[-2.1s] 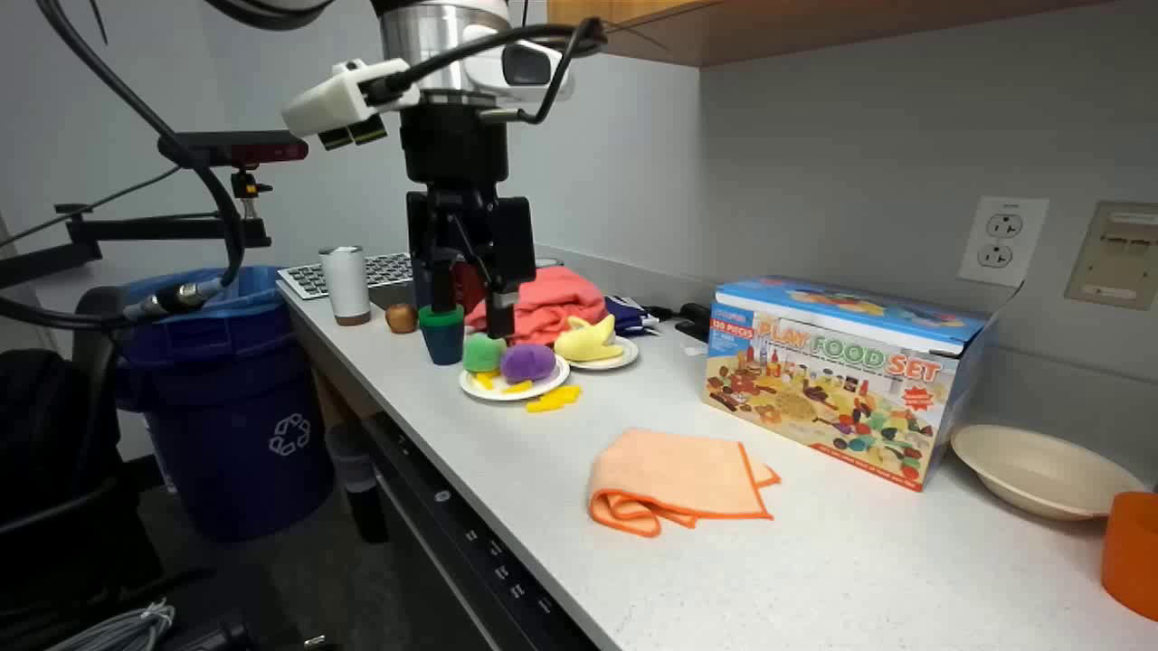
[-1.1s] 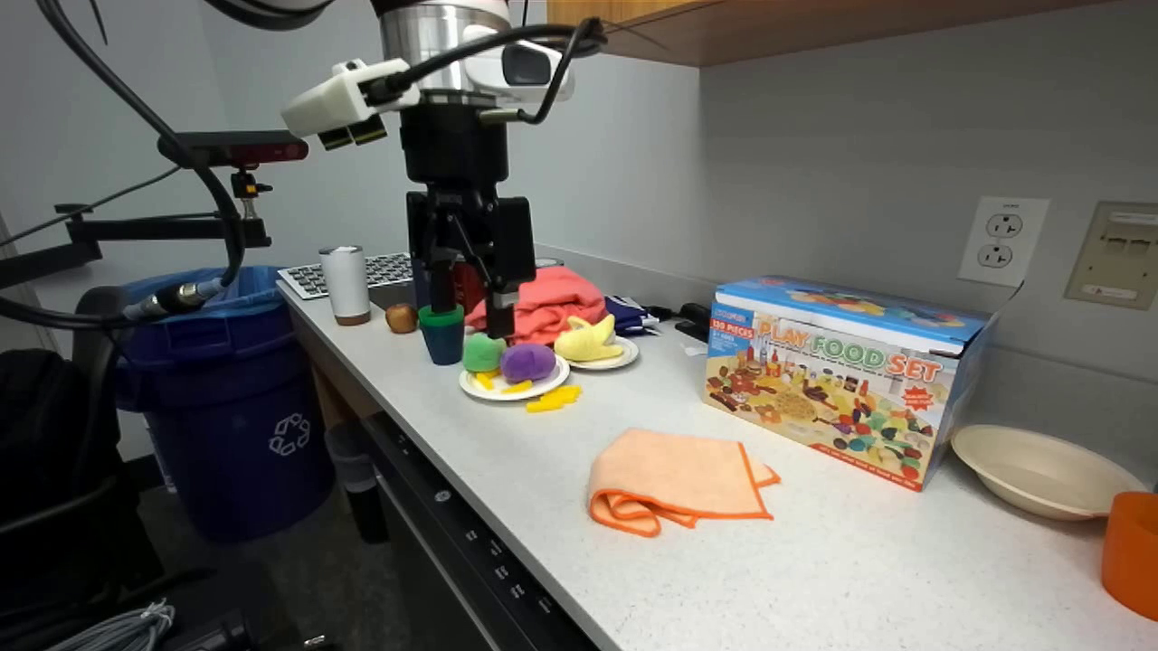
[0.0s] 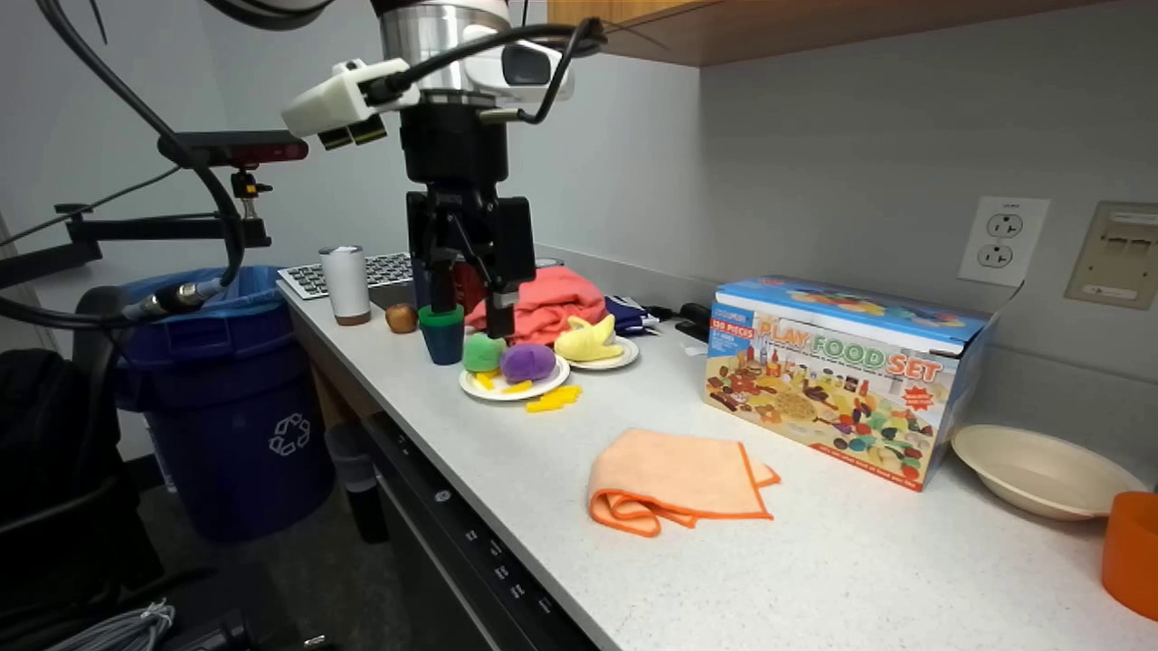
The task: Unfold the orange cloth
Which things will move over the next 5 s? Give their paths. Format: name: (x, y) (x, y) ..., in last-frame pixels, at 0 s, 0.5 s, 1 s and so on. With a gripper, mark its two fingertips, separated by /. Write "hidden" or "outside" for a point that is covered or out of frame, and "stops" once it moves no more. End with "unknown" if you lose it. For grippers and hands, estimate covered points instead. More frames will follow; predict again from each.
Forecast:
gripper: (502, 334)/(449, 312) (525, 339)/(471, 316) (613, 372)/(554, 342) (709, 432)/(646, 390) (723, 440)/(661, 398) (732, 456)/(666, 413) (769, 476)/(693, 438) (788, 494)/(711, 460) (788, 510)/(713, 474) (791, 512)/(719, 471) (812, 539)/(737, 492)

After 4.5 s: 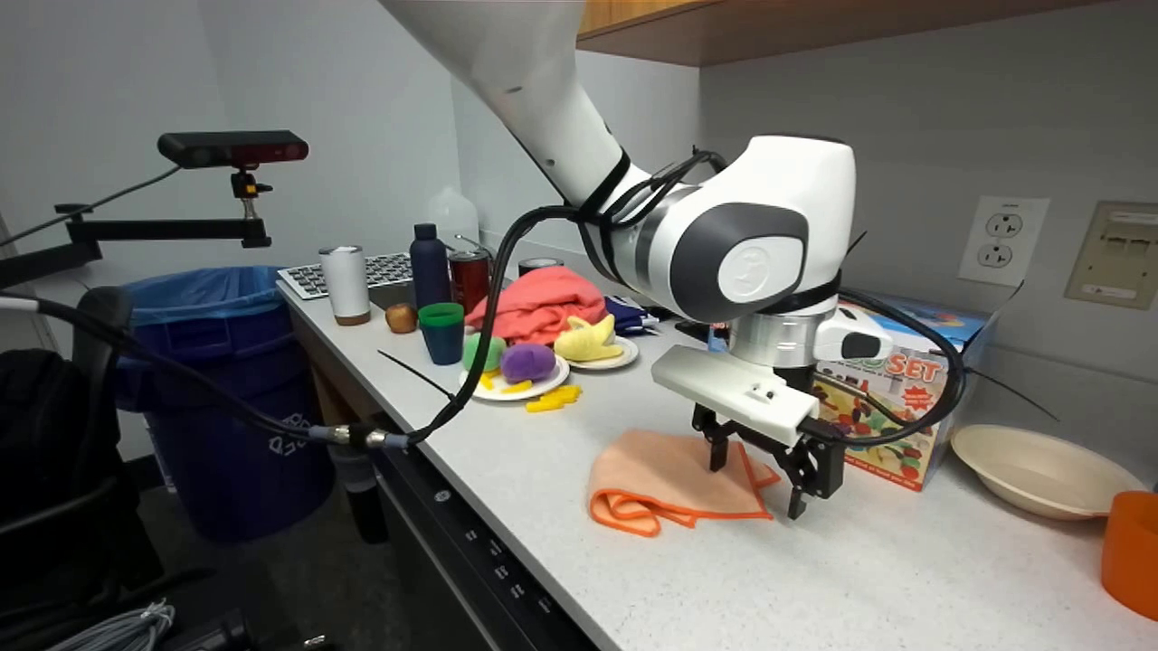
orange cloth: (677, 479) (683, 483) (688, 487) (695, 489) (703, 483) (710, 476) (687, 456) (664, 435) (667, 400) (673, 364) (628, 429)
gripper: (793, 514)/(720, 472) (812, 539)/(738, 493) (792, 533)/(758, 511) (787, 525)/(785, 524) (796, 467)/(794, 466) (710, 380)/(708, 380) (644, 364)/(642, 364) (657, 323)/(655, 323) (675, 240)/(673, 240) (679, 221)/(677, 222) (631, 345)/(629, 345)

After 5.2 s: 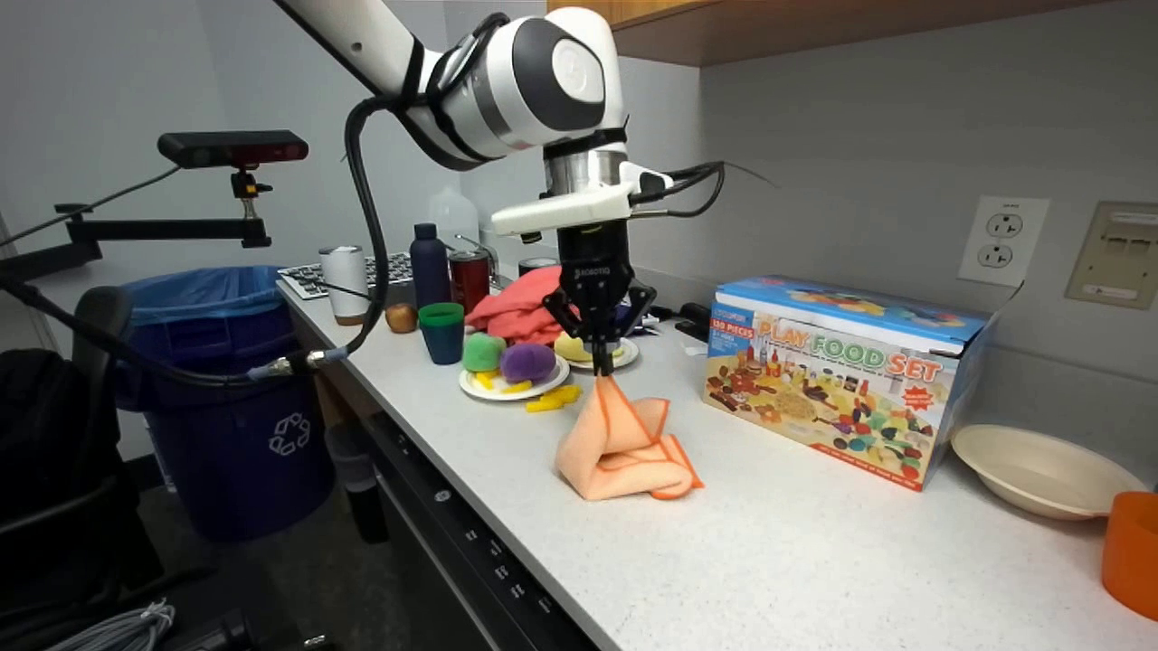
orange cloth: (622, 450) (617, 452) (597, 445) (588, 446) (581, 450) stops
gripper: (609, 373)/(607, 373) (553, 400)/(551, 400) (507, 395)/(505, 395) (486, 408)/(485, 408) (467, 430)/(465, 430) (476, 432)/(455, 431) (524, 412)/(464, 415) (572, 411)/(501, 414) (646, 429)/(573, 433) (684, 456)/(608, 457) (682, 478)/(615, 475)

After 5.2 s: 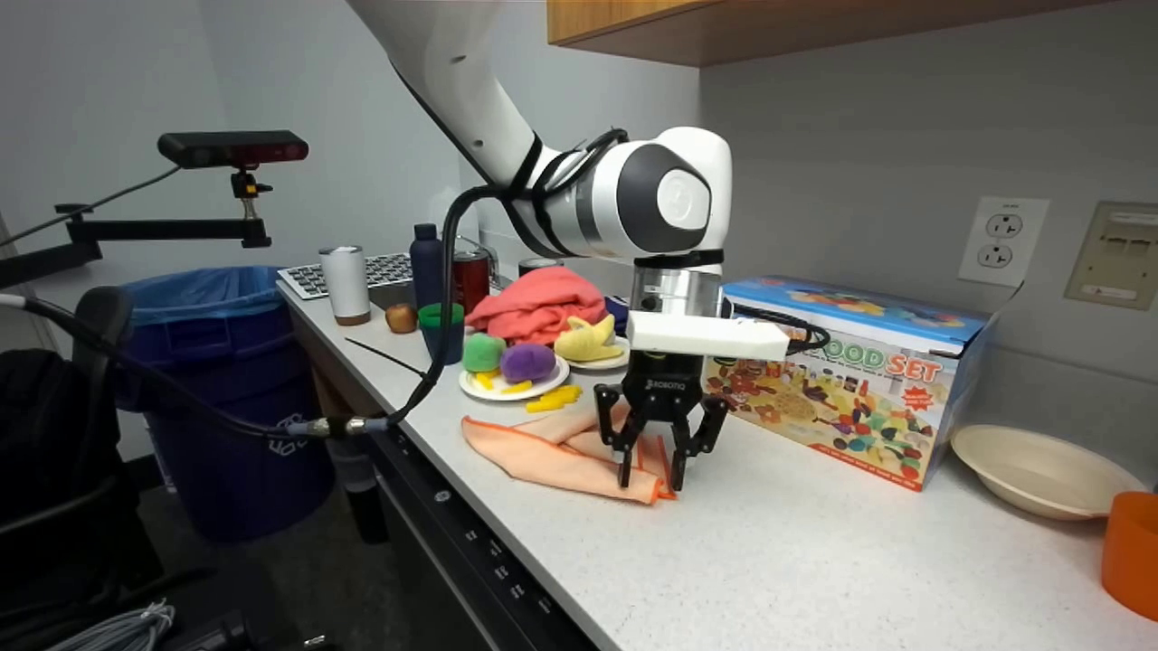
orange cloth: (579, 450) (579, 454) (583, 451) (596, 455) (607, 467) (617, 479) stops
gripper: (676, 488)/(626, 485) (654, 496)/(649, 496) (663, 469)/(661, 469) (682, 450)/(680, 451) (712, 498)/(671, 509) (730, 487)/(635, 498) (727, 472)/(637, 468) (707, 486)/(630, 473) (706, 499)/(643, 484) (682, 505)/(667, 501) (691, 488)/(690, 487)

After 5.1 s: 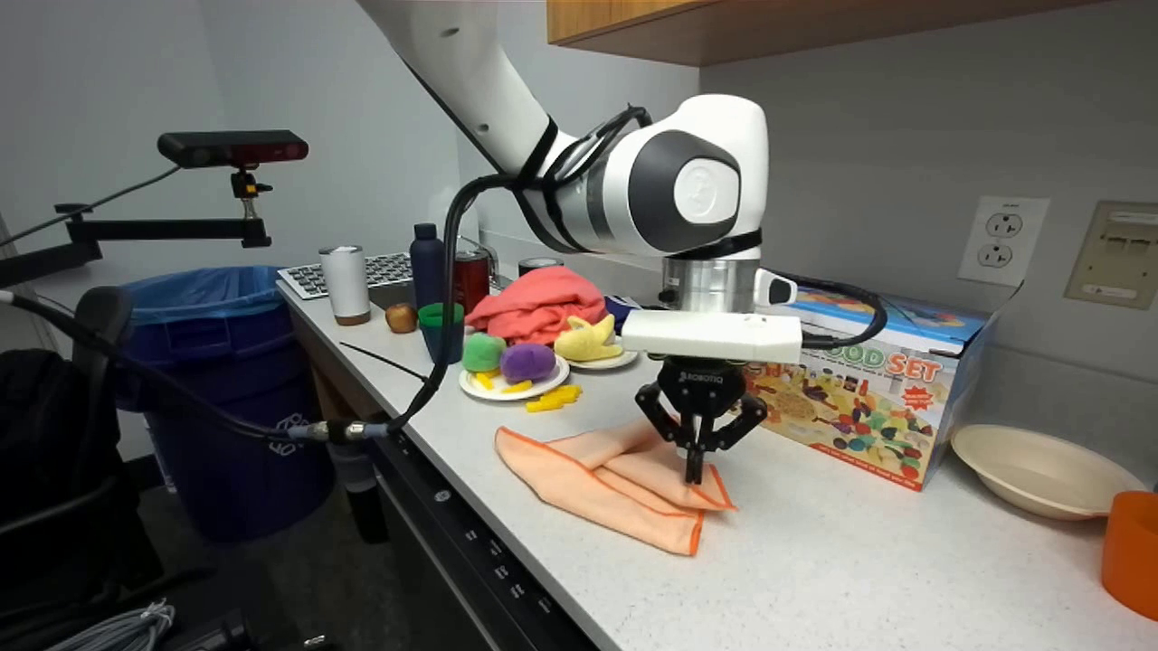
orange cloth: (622, 483) (647, 466) (667, 446) (669, 426) (666, 429) (663, 432) (664, 431) (664, 429) (664, 420) stops
gripper: (696, 481)/(695, 481) (724, 420)/(723, 421) (705, 371)/(704, 371) (697, 357)/(696, 358) (671, 361)/(670, 361) (687, 394)/(686, 394) (687, 367)/(686, 368) (662, 361)/(661, 361) (672, 352)/(670, 352) (701, 319)/(670, 336) (710, 311)/(655, 333)

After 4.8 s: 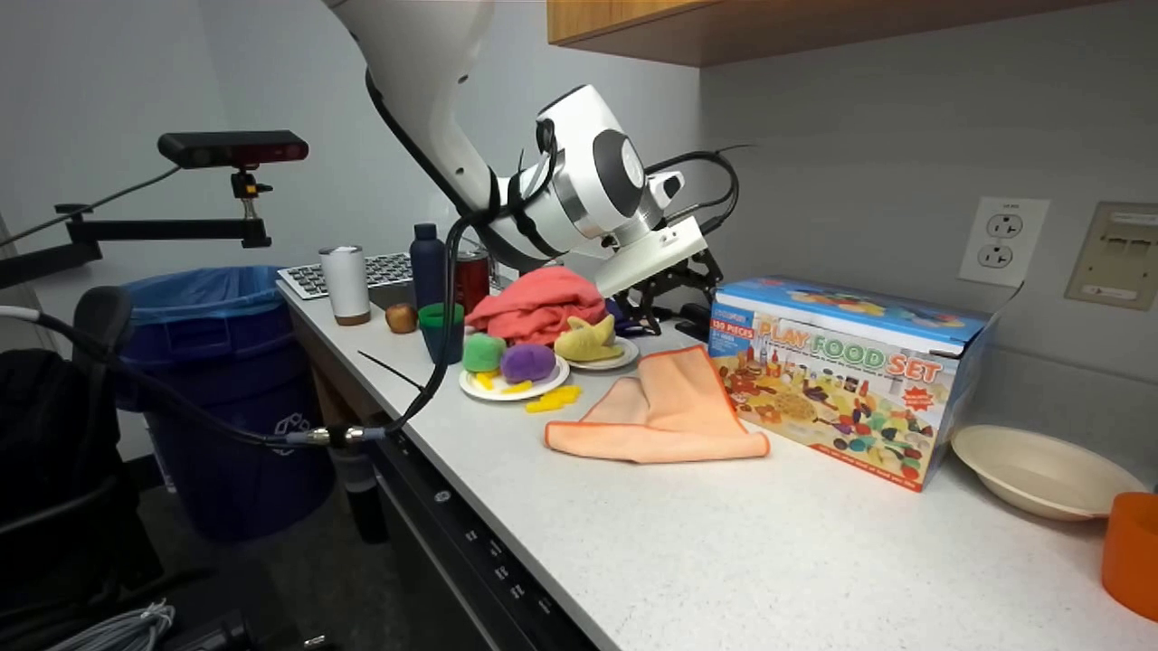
orange cloth: (664, 414) (663, 414) (663, 414) (662, 414) (662, 414) (663, 416) (665, 427) (696, 450) (667, 460) (653, 463) (642, 466)
gripper: (710, 308)/(661, 330) (693, 315)/(635, 332) (663, 342)/(601, 346) (677, 387)/(613, 382) (665, 401)/(605, 395) (675, 399)/(615, 397) (708, 421)/(644, 416) (759, 460)/(687, 450) (727, 471)/(656, 458) (689, 470)/(613, 460) (698, 447)/(620, 442)

